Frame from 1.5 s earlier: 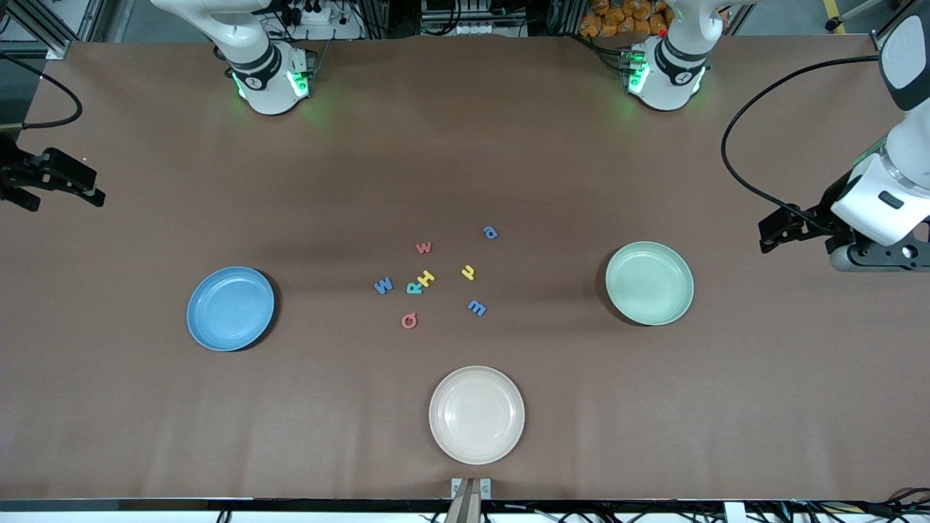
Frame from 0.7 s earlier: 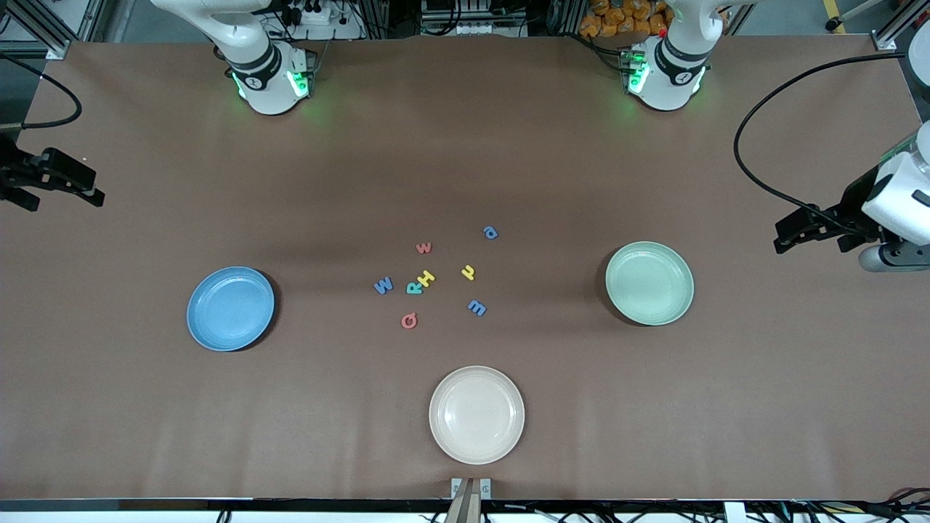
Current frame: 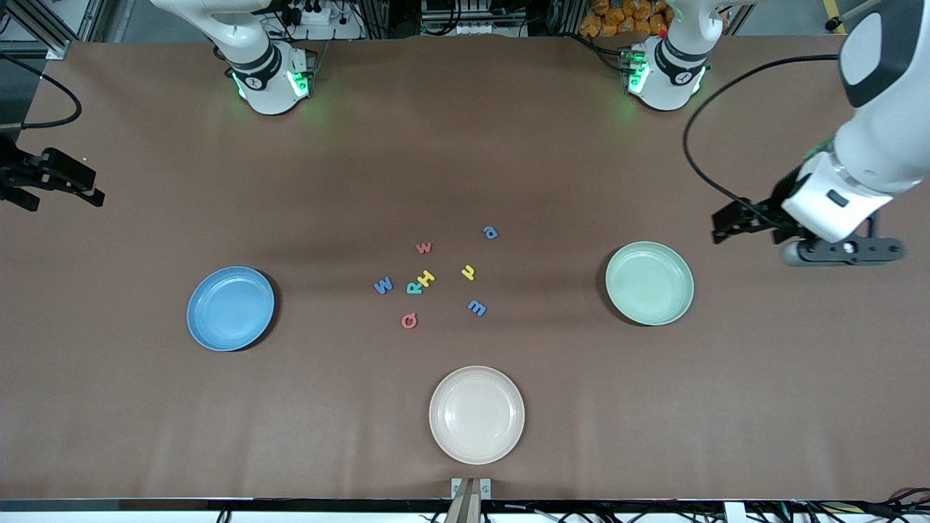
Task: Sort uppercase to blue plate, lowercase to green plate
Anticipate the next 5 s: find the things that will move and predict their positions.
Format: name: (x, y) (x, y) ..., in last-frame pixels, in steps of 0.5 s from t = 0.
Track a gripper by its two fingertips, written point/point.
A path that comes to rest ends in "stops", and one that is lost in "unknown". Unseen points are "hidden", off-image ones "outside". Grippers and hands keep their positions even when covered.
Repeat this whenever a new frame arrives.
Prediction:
robot's left gripper: (717, 240)/(772, 239) (647, 235)/(699, 236) (559, 228)/(608, 230) (513, 237)/(559, 234) (493, 239)/(536, 233) (478, 236)/(518, 227) (478, 233)/(514, 222) (477, 240)/(510, 227) (477, 237)/(505, 224) stops
robot's right gripper: (42, 206)/(102, 202) (48, 207)/(107, 202) (54, 208)/(114, 202) (67, 217)/(126, 210) (142, 264)/(197, 252) (180, 295)/(231, 282) (207, 310)/(254, 298) (243, 326)/(288, 312) (262, 333)/(305, 318) (300, 332)/(341, 318) (311, 330)/(353, 318)

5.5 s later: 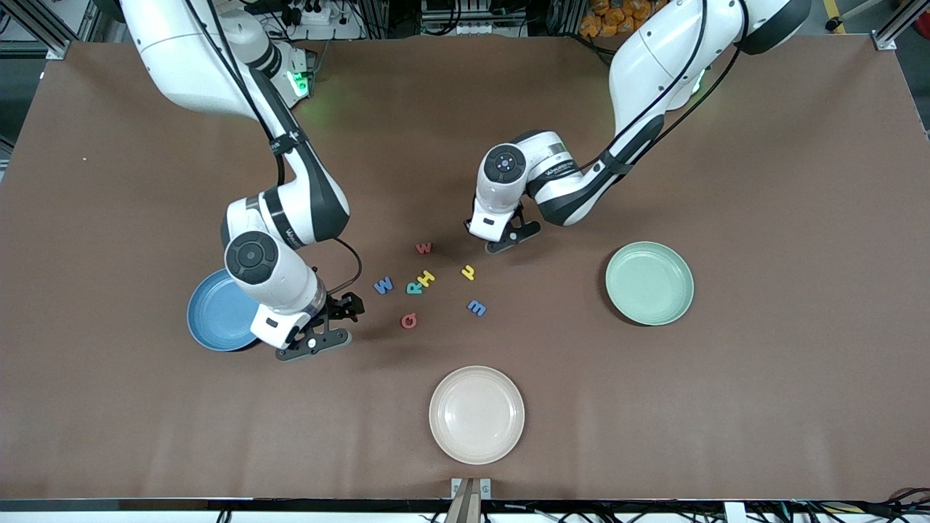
robot's left gripper: (481, 233)/(499, 224) (483, 232)/(495, 227) (485, 232)/(494, 228) (486, 235)/(495, 231) (488, 241)/(497, 237) (501, 252)/(511, 248) (546, 264)/(556, 259) (623, 263)/(635, 259) (680, 275)/(692, 271) (662, 274)/(673, 271) (658, 276)/(676, 271)
robot's right gripper: (312, 330)/(353, 318) (312, 332)/(354, 319) (327, 331)/(368, 320) (335, 326)/(376, 320) (335, 324)/(377, 322) (347, 317)/(388, 318) (364, 306)/(404, 310) (364, 303)/(403, 306) (345, 305)/(385, 301) (351, 300)/(389, 291) (360, 298)/(396, 283)

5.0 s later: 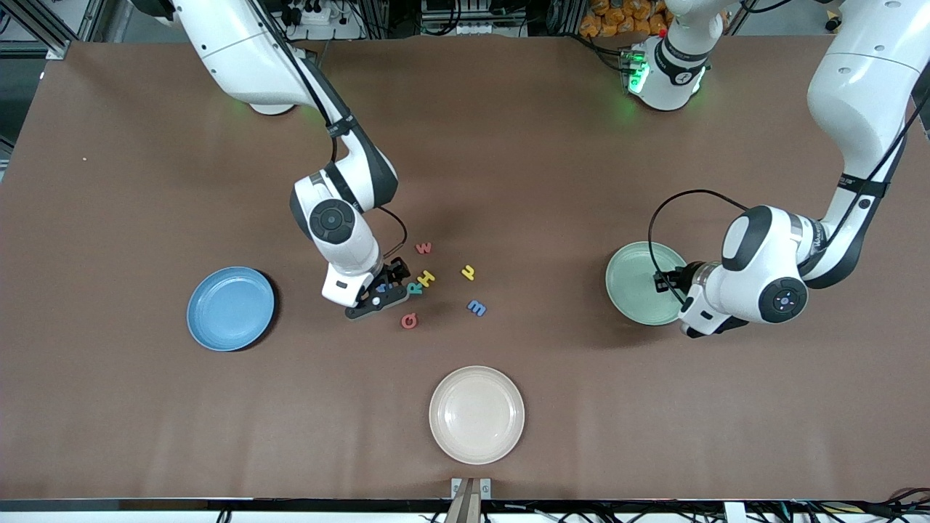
robot's left gripper: (658, 276)/(676, 271) (670, 290)/(690, 284) (677, 301)/(697, 294) (678, 309)/(698, 301) (660, 305)/(680, 297) (589, 293)/(609, 286) (534, 289)/(554, 281) (514, 285)/(535, 275) (486, 273)/(508, 264) (465, 280)/(487, 271) (456, 290)/(478, 280)
robot's right gripper: (361, 298)/(397, 283) (364, 297)/(398, 279) (366, 294)/(398, 274) (366, 293)/(397, 272) (367, 294)/(397, 273) (374, 293)/(395, 279) (377, 292)/(391, 283) (332, 313)/(347, 306) (262, 320)/(279, 315) (198, 321)/(215, 316) (191, 323)/(226, 312)

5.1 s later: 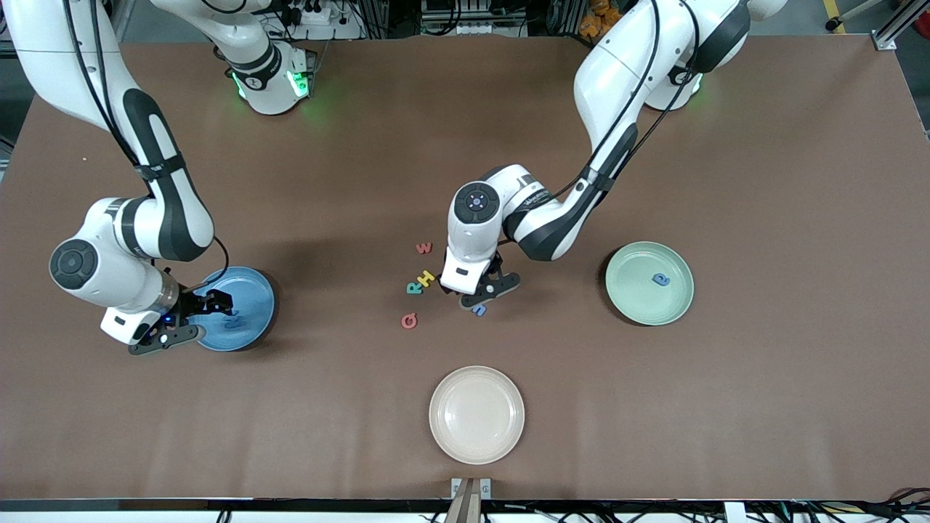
robot's left gripper: (456, 291)/(478, 281) (461, 289)/(481, 279) (461, 281)/(480, 270) (461, 277)/(479, 266) (462, 275)/(475, 267) (464, 274)/(473, 268) (466, 280)/(475, 274) (489, 304)/(498, 298) (542, 310)/(552, 305) (609, 306)/(620, 301) (646, 295)/(657, 290)
robot's right gripper: (188, 324)/(228, 312) (203, 323)/(243, 312) (205, 323)/(244, 311) (205, 322)/(244, 310) (206, 322)/(245, 310) (208, 322)/(247, 310) (233, 318)/(273, 310) (271, 310)/(310, 307) (322, 294)/(361, 297) (371, 280)/(406, 293) (392, 277)/(422, 297)

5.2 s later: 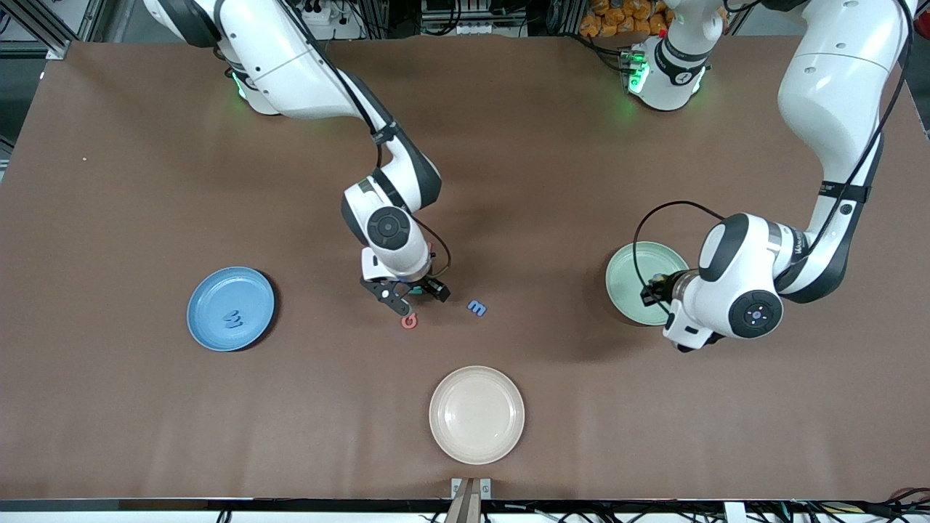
robot's left gripper: (652, 286)/(662, 281) (654, 279)/(663, 273) (642, 280)/(655, 269) (641, 293)/(661, 275) (629, 312)/(664, 292) (617, 324)/(655, 314) (610, 326)/(648, 316) (600, 325)/(641, 321) (541, 303)/(582, 306) (493, 283)/(533, 290) (473, 288)/(510, 296)
robot's right gripper: (408, 273)/(436, 294) (414, 273)/(442, 295) (416, 272)/(444, 293) (414, 269)/(442, 291) (415, 270)/(440, 290) (424, 277)/(435, 286) (414, 281)/(425, 289) (360, 299)/(372, 306) (291, 310)/(305, 314) (224, 302)/(239, 303) (215, 296)/(245, 297)

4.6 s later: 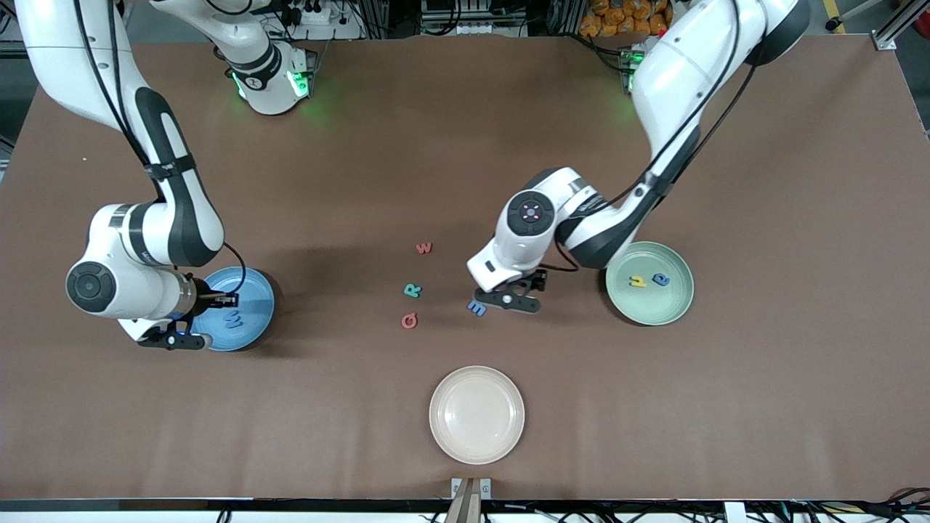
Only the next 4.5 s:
robot's left gripper: (485, 282)/(524, 289) (471, 290)/(509, 298) (463, 298)/(500, 306) (470, 303)/(498, 309) (467, 303)/(494, 309) (466, 306)/(490, 311) (468, 307)/(489, 311) (470, 308)/(487, 311) (470, 308)/(486, 311) (489, 317)/(505, 320)
robot's right gripper: (221, 300)/(235, 301) (212, 296)/(246, 297) (209, 297)/(248, 299) (208, 301)/(247, 303) (219, 300)/(257, 306) (217, 311)/(254, 321) (205, 316)/(241, 328) (210, 314)/(247, 325) (218, 302)/(257, 311) (228, 298)/(268, 306)

